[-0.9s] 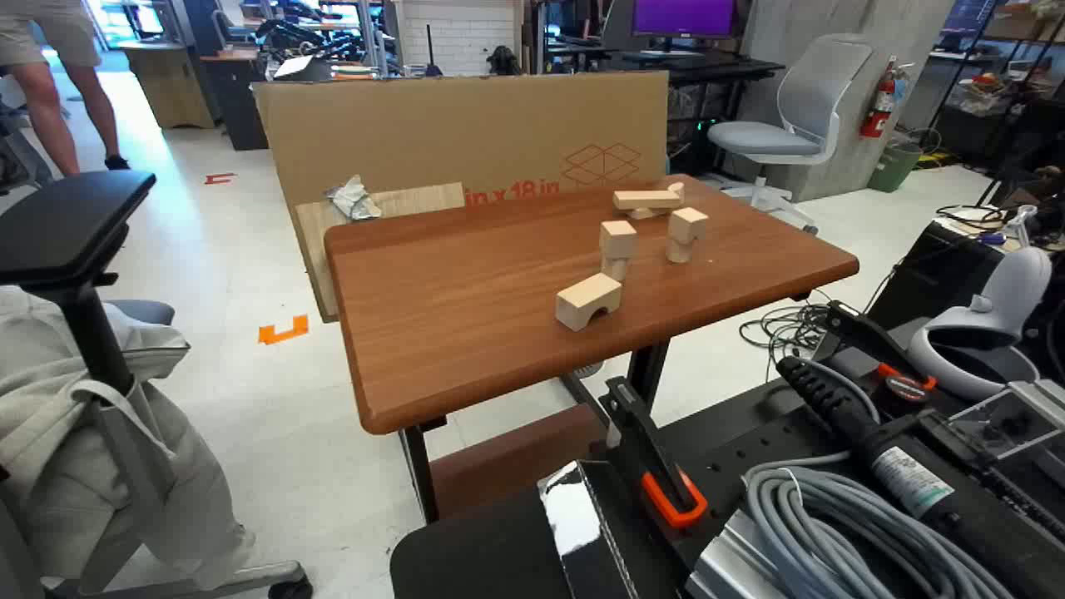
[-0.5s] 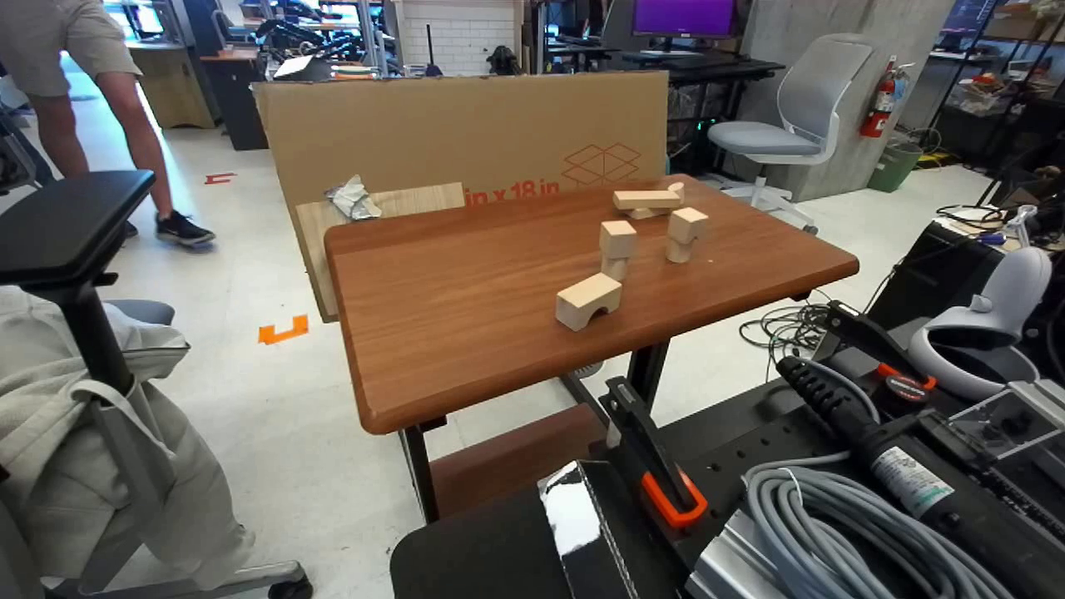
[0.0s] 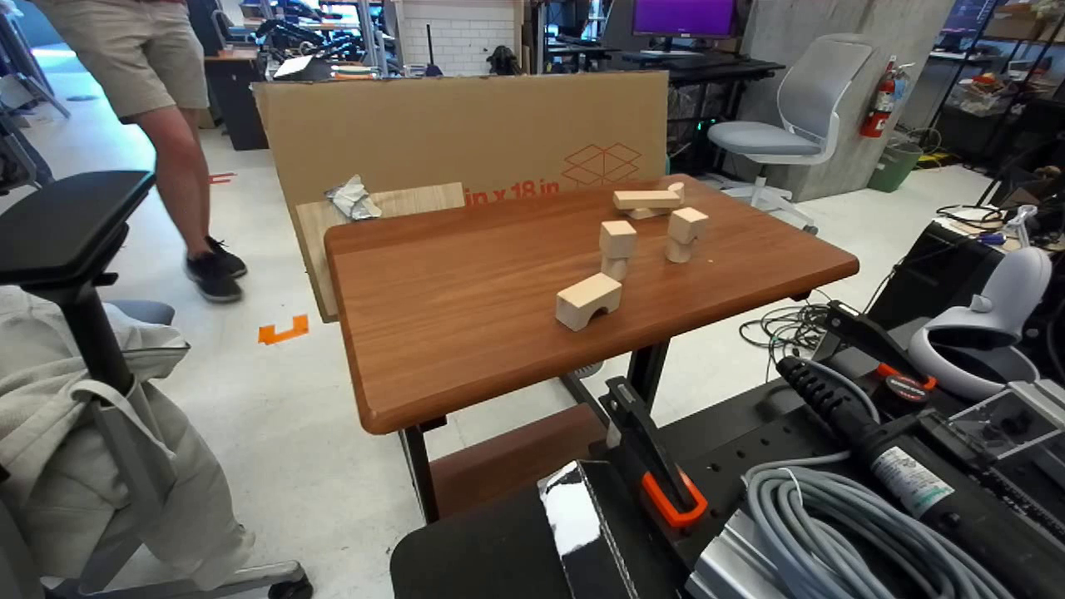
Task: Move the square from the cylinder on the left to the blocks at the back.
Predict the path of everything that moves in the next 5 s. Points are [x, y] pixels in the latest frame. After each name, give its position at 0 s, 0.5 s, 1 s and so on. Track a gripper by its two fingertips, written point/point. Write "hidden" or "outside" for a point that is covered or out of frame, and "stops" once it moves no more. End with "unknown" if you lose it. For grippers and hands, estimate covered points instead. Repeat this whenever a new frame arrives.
gripper: outside outside outside outside outside outside outside [723, 68]/[611, 56] [685, 145]/[598, 144] [679, 200]/[599, 203] [684, 220]/[609, 225]

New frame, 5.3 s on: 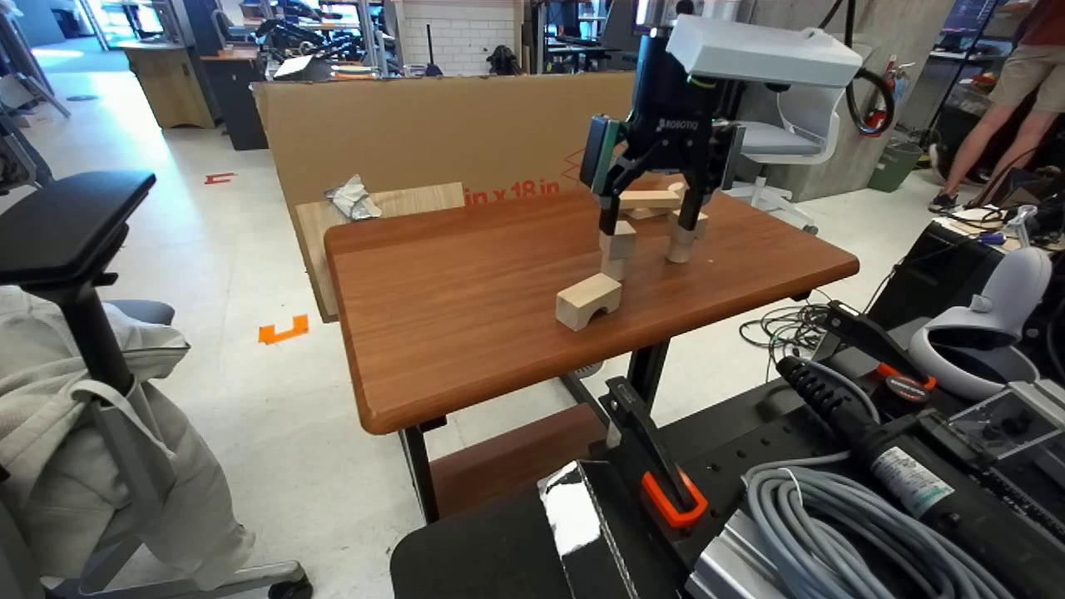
wooden cube block: [617, 240] [616, 240] [601, 245] [595, 197] [635, 153] [673, 156] [671, 176] [671, 181] [661, 181] [645, 183] [634, 186]
gripper: [684, 228]/[610, 233] [660, 230]/[594, 240] [607, 242]/[579, 247] [594, 192]/[565, 192] [648, 148]/[622, 148] [681, 154]/[659, 155] [676, 180]/[657, 179] [675, 184]/[656, 182] [672, 179]/[655, 177] [649, 187]/[629, 186] [637, 173]/[588, 169]

